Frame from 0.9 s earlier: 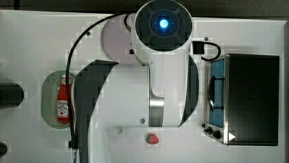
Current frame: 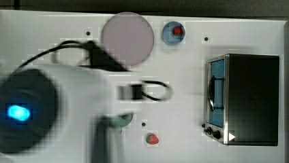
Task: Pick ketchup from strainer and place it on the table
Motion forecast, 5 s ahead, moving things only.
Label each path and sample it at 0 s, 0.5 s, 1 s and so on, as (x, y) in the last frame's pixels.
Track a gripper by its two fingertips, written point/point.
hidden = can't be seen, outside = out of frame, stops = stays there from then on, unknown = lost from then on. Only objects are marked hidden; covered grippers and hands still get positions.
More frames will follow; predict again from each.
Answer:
red ketchup bottle: hidden hidden (65, 99) (65, 99) (65, 99) (65, 99) (66, 99) (62, 97) (48, 89) (58, 74) (119, 54)
gripper: (122, 101)/(95, 79) (62, 116)/(36, 108) (43, 123)/(18, 120) (61, 120)/(39, 120) (71, 118)/(50, 120) (72, 117)/(53, 118) (71, 113)/(58, 113) (71, 113)/(57, 113) (45, 110)/(29, 106) (53, 97)/(36, 91) (117, 72)/(101, 65)

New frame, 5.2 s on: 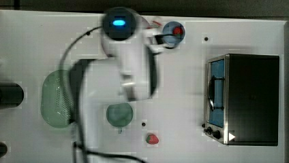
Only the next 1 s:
red ketchup bottle: (144, 46) (173, 56) (166, 74)
gripper: (143, 70)/(127, 61) (177, 77)/(163, 69) (164, 92)/(150, 85)

